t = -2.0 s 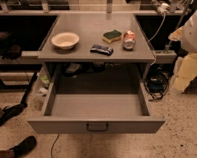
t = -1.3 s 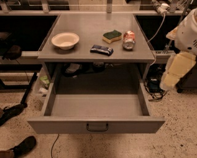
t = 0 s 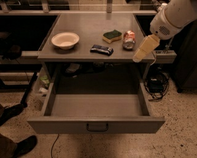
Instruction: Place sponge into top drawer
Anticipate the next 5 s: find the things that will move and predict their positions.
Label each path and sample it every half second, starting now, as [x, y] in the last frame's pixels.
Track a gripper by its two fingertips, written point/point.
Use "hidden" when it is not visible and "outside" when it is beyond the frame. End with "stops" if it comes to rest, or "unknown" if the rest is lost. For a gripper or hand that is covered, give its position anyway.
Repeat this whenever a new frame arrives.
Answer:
robot gripper: [136, 60]/[136, 55] [136, 60]/[136, 55] [131, 56]/[132, 51] [127, 50]/[127, 45] [123, 42]/[124, 37] [123, 42]/[124, 37] [120, 41]/[121, 36] [114, 38]/[115, 34] [109, 37]/[110, 33] [107, 38]/[108, 34] [106, 38]/[108, 34]

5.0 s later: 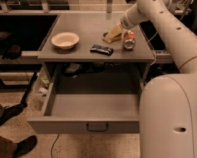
green and yellow sponge: [112, 36] [112, 36] [112, 36] [112, 36] [112, 36] [112, 36] [112, 36] [112, 37] [111, 37] [112, 36] [115, 33]
robot gripper: [106, 38]/[108, 34] [106, 39]/[107, 34] [105, 40]/[106, 35] [105, 41]/[106, 35] [104, 41]/[105, 36] [104, 41]/[105, 36] [103, 41]/[104, 36] [103, 41]/[104, 37] [104, 41]/[105, 37] [106, 38]/[107, 35] [110, 33]/[110, 31]

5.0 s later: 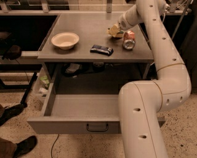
green and yellow sponge: [115, 33] [120, 26] [124, 21] [126, 17] [126, 15] [126, 12] [125, 8] [122, 5] [115, 4] [103, 4] [91, 4]
robot gripper: [110, 33]/[110, 31] [115, 26]/[116, 23] [120, 19]/[120, 17] [122, 15]/[122, 12] [123, 12]/[123, 9] [122, 10]/[122, 7] [122, 5]/[122, 2] [119, 2]/[119, 0] [111, 2]/[111, 0] [100, 1]/[100, 0] [90, 1]/[89, 0]

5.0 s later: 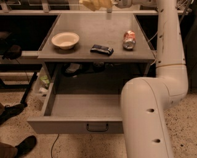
green and yellow sponge: [91, 4] [82, 3] [75, 4] [62, 6] [44, 9] [30, 12] [18, 15] [16, 13] [18, 13] [28, 12] [36, 9]
robot gripper: [90, 1]/[89, 0] [82, 0]/[82, 0] [76, 2]/[75, 0] [64, 4]/[63, 0] [49, 7]/[47, 2] [35, 9]/[34, 3] [24, 10]/[23, 3] [20, 7]/[19, 1] [20, 6]/[18, 0] [28, 5]/[26, 0] [36, 2]/[34, 0]

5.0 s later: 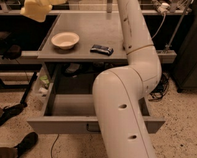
green and yellow sponge: [36, 9] [47, 8] [63, 6] [79, 15] [91, 37] [89, 42] [81, 55] [77, 70] [71, 82] [67, 92] [63, 102]
robot gripper: [36, 2]/[34, 0] [50, 1]/[47, 0] [68, 1]/[65, 0] [83, 9]/[81, 7] [94, 34]/[92, 27] [91, 39]/[89, 32] [82, 53]/[80, 48] [76, 69]/[76, 64] [70, 81]/[70, 77] [67, 91]/[66, 87] [63, 102]/[62, 97]

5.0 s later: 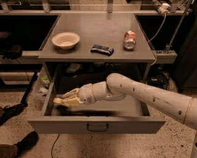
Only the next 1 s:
green and yellow sponge: [63, 102] [63, 104] [62, 110]
robot gripper: [63, 102]/[62, 97] [63, 106]/[64, 94] [65, 113]/[73, 84]

